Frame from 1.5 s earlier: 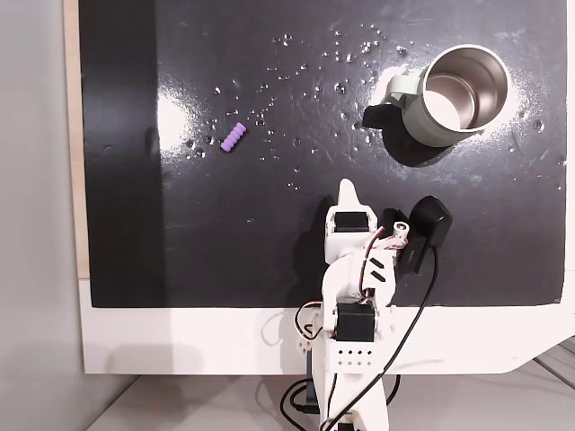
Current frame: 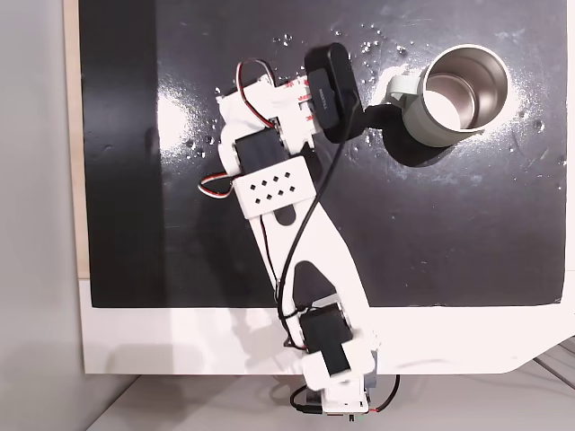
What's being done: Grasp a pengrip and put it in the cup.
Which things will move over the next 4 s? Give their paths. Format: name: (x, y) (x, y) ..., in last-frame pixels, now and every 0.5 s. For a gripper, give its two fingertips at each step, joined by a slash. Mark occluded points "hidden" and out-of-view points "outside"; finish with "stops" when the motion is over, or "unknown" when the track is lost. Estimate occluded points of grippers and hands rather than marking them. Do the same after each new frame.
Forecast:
gripper: (254, 107)/(254, 107) (243, 120)/(238, 108) (238, 135)/(230, 122) (234, 146)/(226, 136) (235, 139)/(234, 139) (285, 96)/(285, 96) (425, 73)/(425, 73) (469, 96)/(469, 96) (459, 104)/(460, 79)

